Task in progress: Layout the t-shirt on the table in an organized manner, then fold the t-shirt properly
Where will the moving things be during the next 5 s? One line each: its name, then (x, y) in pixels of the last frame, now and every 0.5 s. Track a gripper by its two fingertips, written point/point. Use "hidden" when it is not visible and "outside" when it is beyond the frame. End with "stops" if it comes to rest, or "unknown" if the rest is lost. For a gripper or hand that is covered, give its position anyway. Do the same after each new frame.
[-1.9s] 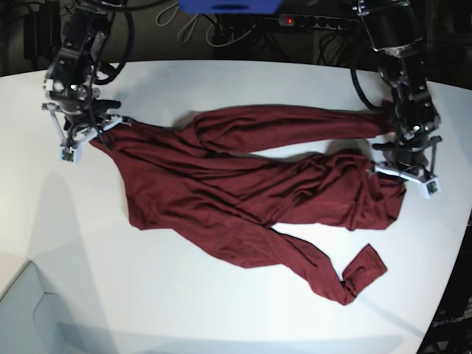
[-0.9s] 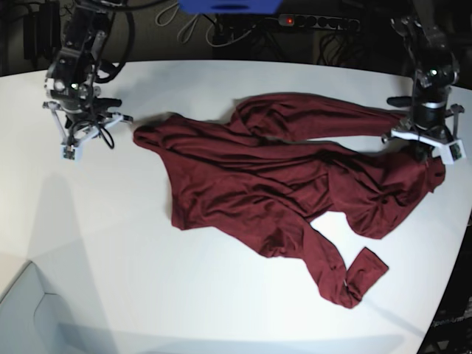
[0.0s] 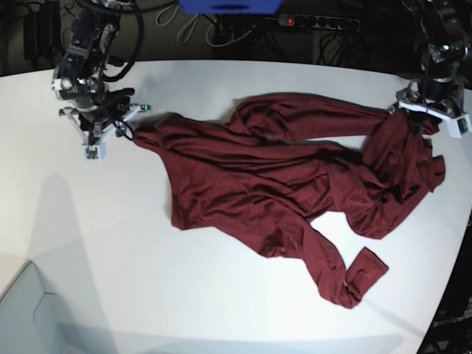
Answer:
dark red long-sleeved shirt: (299, 181) (299, 181) (299, 181) (301, 181) (303, 182) (304, 184) (302, 188) (301, 190) (302, 190) (308, 186) (317, 178)
robot's left gripper: (431, 129)/(412, 136) (440, 191)/(427, 203) (406, 203)/(393, 215) (397, 211)/(388, 221) (409, 250)/(408, 251) (443, 289)/(443, 290) (454, 311)/(446, 324) (442, 241)/(431, 255) (417, 200)/(406, 211) (441, 177)/(429, 185) (454, 160)/(442, 170)
robot's right gripper: (126, 134)/(113, 134) (127, 135)/(111, 135) (127, 135)/(111, 135) (126, 136)/(110, 136) (122, 137)/(106, 138) (122, 136)/(106, 136) (123, 129)/(107, 130) (129, 132)/(112, 134) (189, 140)/(172, 146) (193, 132)/(178, 138) (200, 120)/(183, 128)

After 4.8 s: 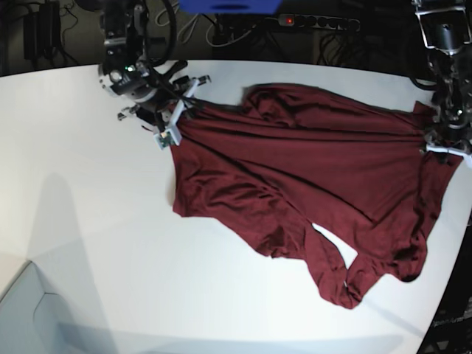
dark red long-sleeved shirt: (317, 181) (315, 177) (313, 176) (312, 177) (305, 180) (297, 183) (299, 181) (302, 179) (299, 177) (296, 176) (292, 174)
robot's left gripper: (451, 156)/(439, 165) (463, 188)/(452, 200) (432, 181)/(421, 193) (446, 161)/(436, 173) (452, 155)/(441, 166) (452, 153)/(442, 165) (459, 147)/(448, 158) outside/(467, 184) (415, 198)/(404, 209) (444, 190)/(433, 200) (444, 188)/(433, 198)
robot's right gripper: (193, 118)/(177, 124) (191, 151)/(174, 160) (190, 190)/(167, 201) (192, 209)/(186, 211) (164, 243)/(162, 244) (128, 252)/(125, 251) (121, 243)/(99, 236) (143, 180)/(120, 175) (162, 151)/(138, 149) (169, 150)/(158, 149) (131, 143)/(129, 143)

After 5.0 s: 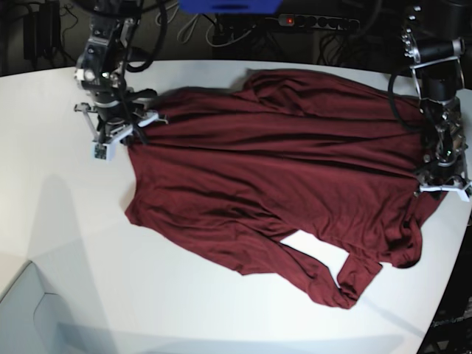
robot's left gripper: (444, 188)/(433, 198) (443, 190)/(432, 200) (448, 220)/(434, 229) (416, 240)/(402, 250) (404, 251)/(390, 260) (388, 254)/(371, 259) (395, 254)/(379, 259) (394, 235)/(378, 240) (419, 257)/(418, 257) (438, 245)/(437, 246) (452, 201)/(451, 201)
robot's right gripper: (131, 143)/(129, 143) (119, 132)/(118, 132) (116, 146)/(101, 143) (116, 150)/(101, 146) (115, 158)/(100, 154) (115, 157)/(100, 153) (115, 156)/(100, 153) (114, 155)/(99, 152) (113, 155)/(98, 152) (115, 149)/(101, 146) (111, 174)/(96, 171)

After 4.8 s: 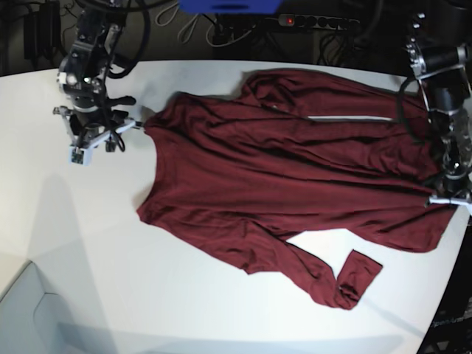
dark red long-sleeved shirt: (300, 174) (299, 173) (296, 172) (282, 168) (265, 163) (265, 163) (265, 163) (266, 163) (266, 164) (268, 166) (269, 168)
robot's left gripper: (453, 210)/(452, 210) (445, 183)/(445, 183) (457, 201)/(455, 202) (464, 206)/(453, 213) (428, 227)/(417, 235) (401, 234)/(390, 242) (395, 234)/(384, 242) (395, 227)/(392, 229) (402, 263)/(401, 264) (395, 291)/(394, 291) (400, 310)/(399, 310)
robot's right gripper: (113, 152)/(99, 149) (153, 200)/(137, 200) (173, 178)/(158, 178) (113, 163)/(100, 162) (103, 170)/(88, 168) (134, 162)/(117, 162) (166, 152)/(149, 155) (163, 152)/(146, 155) (161, 155)/(144, 158) (170, 155)/(153, 160) (272, 161)/(256, 170)

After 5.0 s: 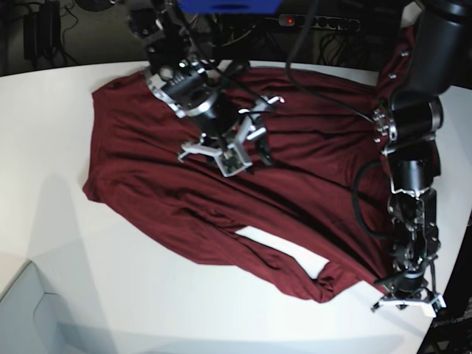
dark red long-sleeved shirt: (269, 168) (269, 168) (269, 168) (270, 168) (273, 165) (275, 162) stops
robot's left gripper: (400, 310)/(399, 310) (391, 314)/(390, 314) (390, 307)/(389, 307) (390, 305)/(390, 305) (391, 305)/(391, 306) (395, 310)/(395, 310) (391, 306)/(391, 306) (387, 292)/(386, 293) (406, 283)/(400, 288) (421, 288)/(406, 299) (423, 195)/(409, 204)
robot's right gripper: (272, 161)/(256, 170) (332, 152)/(331, 153) (332, 158)/(332, 159) (326, 157)/(325, 157) (347, 116)/(347, 117) (343, 113)/(343, 114) (349, 163)/(348, 164) (328, 153)/(328, 154) (334, 142)/(333, 143) (303, 191)/(303, 191) (271, 196)/(270, 197)

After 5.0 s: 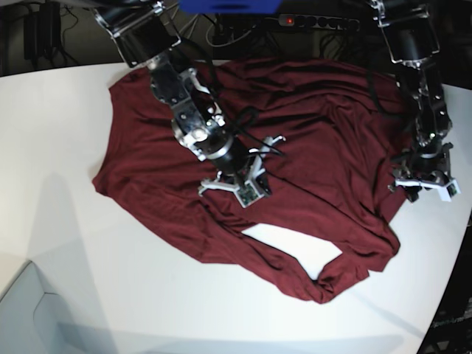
dark red long-sleeved shirt: (276, 161) (277, 161) (280, 160) (281, 159) (282, 159) (283, 157) (285, 155) stops
robot's left gripper: (423, 195)/(409, 204) (423, 176)/(409, 184) (439, 148)/(425, 157) outside/(459, 163) (403, 190)/(387, 199) (361, 208)/(345, 216) (386, 187)/(370, 194) (396, 179)/(380, 187) (397, 252)/(382, 262) (369, 258)/(353, 266) (371, 253)/(354, 259)
robot's right gripper: (271, 196)/(270, 197) (269, 195)/(268, 196) (269, 198)/(269, 198) (269, 198)/(268, 199) (236, 227)/(224, 232) (216, 204)/(203, 208) (207, 180)/(194, 184) (204, 168)/(192, 173) (196, 188)/(182, 193) (196, 177)/(183, 182) (196, 202)/(182, 207)

